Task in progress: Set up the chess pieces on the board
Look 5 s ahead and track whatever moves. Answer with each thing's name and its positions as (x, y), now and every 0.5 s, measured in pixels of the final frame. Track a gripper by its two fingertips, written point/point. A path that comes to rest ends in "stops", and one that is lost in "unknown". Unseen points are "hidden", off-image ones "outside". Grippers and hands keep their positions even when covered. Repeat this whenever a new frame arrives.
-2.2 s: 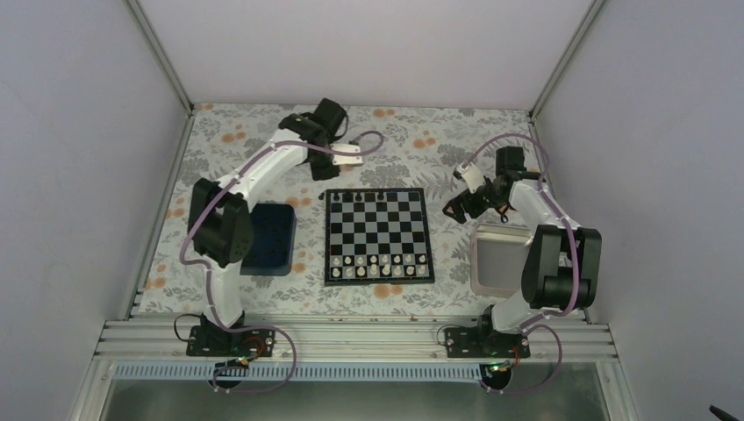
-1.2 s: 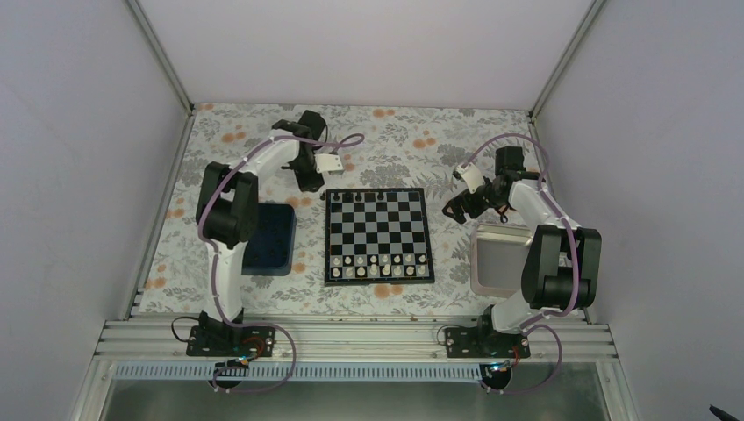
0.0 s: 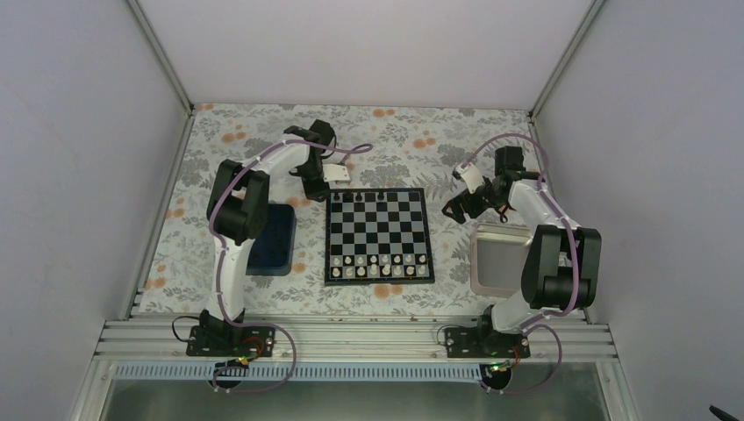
robot's left gripper: (319, 190)/(322, 201) (322, 197)/(323, 201) (306, 193)/(307, 196) (281, 202)/(281, 205) (233, 222)/(234, 227) (238, 206)/(240, 216) (252, 165)/(270, 201) (188, 166)/(223, 187) (184, 208)/(212, 222) (190, 229)/(211, 242) (211, 253)/(214, 255)
robot's right gripper: (443, 212)/(466, 195) (444, 212)/(466, 195) (444, 212)/(466, 195) (443, 211)/(466, 194) (443, 210)/(466, 193) (443, 211)/(465, 193) (444, 209)/(467, 191) (379, 182)/(397, 151) (312, 216)/(317, 180) (312, 216)/(314, 205) (301, 214)/(301, 212)

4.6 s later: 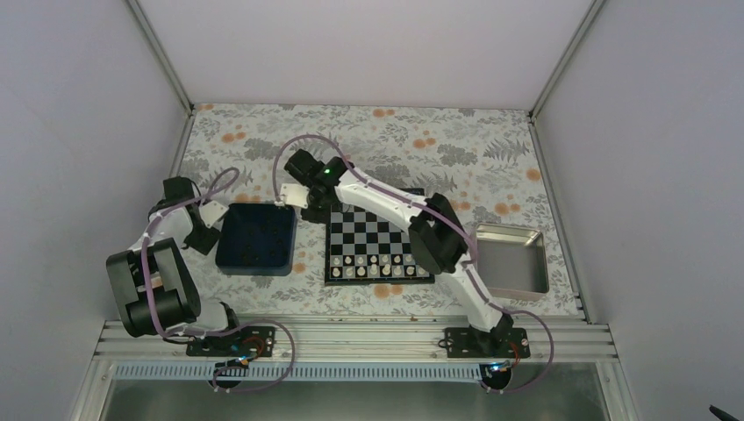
dark blue tray: (256, 238) (260, 239) (266, 244) (272, 248) stops
robot's left gripper: (193, 234)/(210, 244) (213, 254)/(216, 256) (223, 268)/(226, 269) (232, 272)/(235, 275) (235, 271)/(238, 275) (238, 267)/(240, 272) (243, 270)/(244, 276) (200, 253)/(205, 259) (208, 222)/(212, 227) (228, 215)/(231, 220) (234, 226)/(237, 230)
robot's right gripper: (311, 215)/(312, 209) (300, 215)/(301, 214) (299, 215)/(300, 214) (301, 211)/(301, 210) (299, 207)/(299, 206) (296, 205)/(297, 204) (288, 198)/(288, 197) (290, 189)/(290, 188) (311, 215)/(311, 213) (320, 264)/(320, 262) (317, 265)/(318, 264)

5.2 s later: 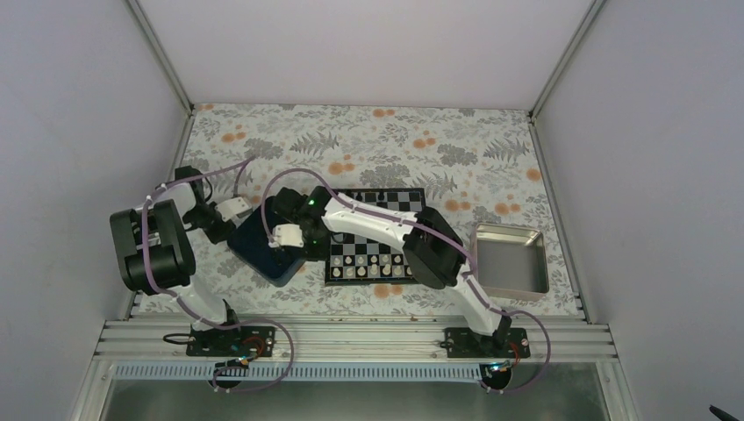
dark blue tray: (272, 242) (275, 238) (279, 237) (279, 237) (279, 237) (281, 237) stops
robot's left gripper: (233, 232)/(236, 236) (232, 246)/(235, 250) (237, 260)/(240, 265) (197, 223)/(222, 242) (187, 209)/(219, 223) (181, 209)/(216, 219) stops
robot's right gripper: (313, 253)/(313, 252) (320, 236)/(320, 235) (307, 216)/(308, 212) (313, 233)/(311, 213) (306, 238)/(302, 222) (305, 244)/(302, 231) (307, 247)/(305, 236) (311, 243)/(309, 233) (309, 237)/(308, 234) (312, 214)/(311, 210) (375, 168)/(376, 165)

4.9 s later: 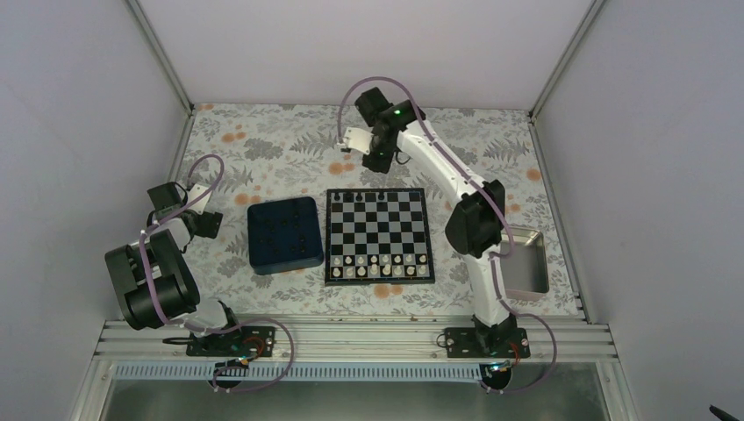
robot's right gripper: (372, 165)/(373, 162) (369, 185)/(370, 182) (368, 189)/(368, 186) (367, 190)/(368, 187) (367, 192)/(368, 189) (367, 196)/(370, 186) (342, 184)/(346, 166) (298, 224)/(297, 204) (301, 232)/(301, 216) (304, 239)/(303, 224) (302, 239)/(301, 227)

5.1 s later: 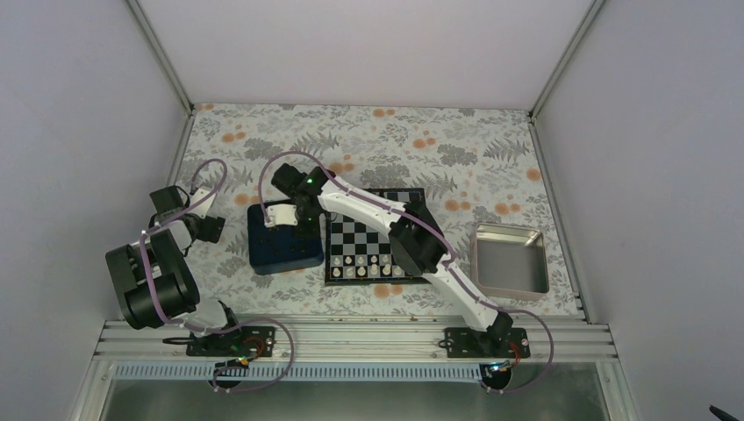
robot's right gripper: (301, 236)/(301, 230) (304, 209)/(304, 206) (402, 157)/(403, 155) (416, 186)/(417, 184) (416, 189)/(417, 187) (416, 192)/(417, 190) (411, 193)/(419, 181) (329, 185)/(333, 166) (308, 230)/(308, 215) (302, 250)/(301, 236) (303, 253)/(302, 241)

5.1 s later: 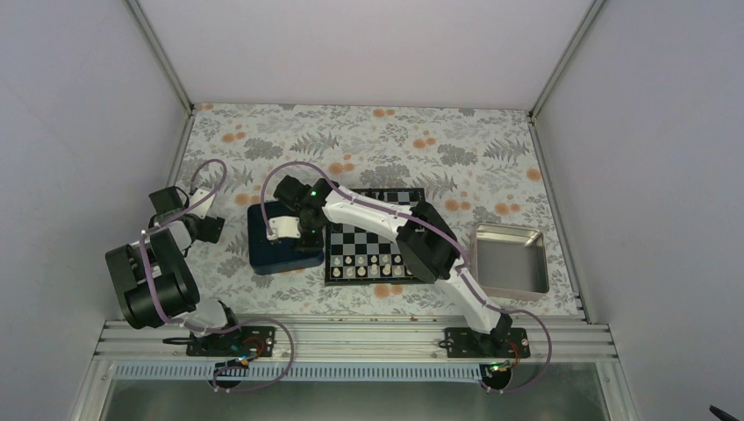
robot's right gripper: (302, 252)/(301, 240) (302, 246)/(302, 244) (305, 231)/(305, 229) (342, 170)/(343, 168) (396, 177)/(397, 176) (393, 193)/(394, 191) (394, 192)/(395, 191) (392, 195)/(398, 185) (365, 177)/(370, 162) (346, 188)/(349, 174) (347, 198)/(349, 184)

